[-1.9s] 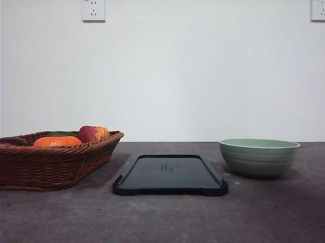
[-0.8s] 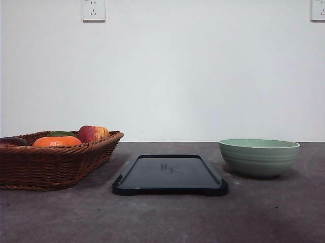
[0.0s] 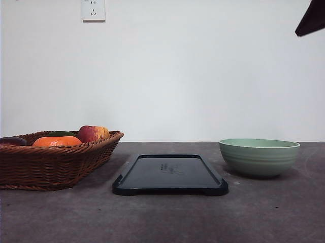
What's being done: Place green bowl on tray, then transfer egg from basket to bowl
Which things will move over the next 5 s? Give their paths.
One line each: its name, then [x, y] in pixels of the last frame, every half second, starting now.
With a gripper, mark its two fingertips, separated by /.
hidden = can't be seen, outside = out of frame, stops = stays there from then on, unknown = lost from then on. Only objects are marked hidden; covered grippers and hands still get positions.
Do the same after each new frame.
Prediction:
green bowl: [259, 157] [259, 157] [259, 157] [260, 157] [261, 157] [262, 157] [216, 124] [176, 108] [169, 147] [166, 153] [166, 154]
right gripper: [296, 33]/[299, 36] [292, 41]/[311, 42] [293, 73]/[317, 76] [293, 102]/[320, 106] [292, 125]/[309, 127] [291, 147]/[298, 147] [245, 114]/[250, 114] [204, 99]/[208, 100] [197, 138]/[201, 139] [188, 140]/[203, 142] [174, 84]/[189, 88]

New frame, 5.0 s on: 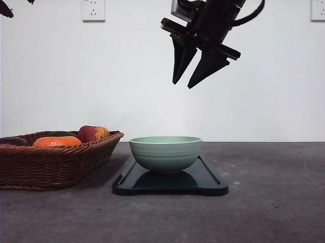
brown egg: hidden hidden hidden hidden hidden hidden hidden hidden [59, 130] [98, 127] [136, 125]
left gripper: [12, 17]/[32, 4] [14, 18]/[35, 4] [15, 24]/[40, 6] [36, 70]/[64, 64] [45, 124]/[73, 124] [42, 148]/[70, 148] [40, 156]/[69, 156] [44, 151]/[65, 152] [52, 133]/[76, 134] [90, 130]/[114, 132] [128, 128]/[152, 130]
right gripper: [174, 84]/[189, 88] [226, 92]/[243, 94] [268, 90]/[287, 91] [270, 83]/[288, 85] [270, 83]/[288, 85] [270, 83]/[288, 85] [270, 84]/[289, 85] [271, 85]/[290, 87] stops

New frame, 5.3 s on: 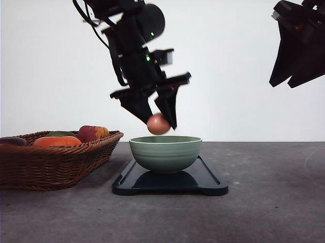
left gripper: [151, 127]/[175, 129] [154, 143]/[176, 143] [158, 159]/[178, 157] [160, 139]/[182, 136] [163, 119]/[186, 115] [161, 84]/[182, 77] [135, 57]/[152, 47] [69, 59]/[86, 47] [30, 63]/[45, 52] [21, 61]/[31, 52] [12, 59]/[17, 53]
right gripper: [272, 86]/[291, 88] [274, 88]/[292, 89] [275, 90]/[294, 91] [276, 91]/[295, 92] [277, 92]/[296, 93] [277, 92]/[297, 93] [277, 92]/[296, 93] [277, 92]/[296, 93] [278, 92]/[293, 93] [279, 92]/[290, 93] [281, 91]/[286, 93]

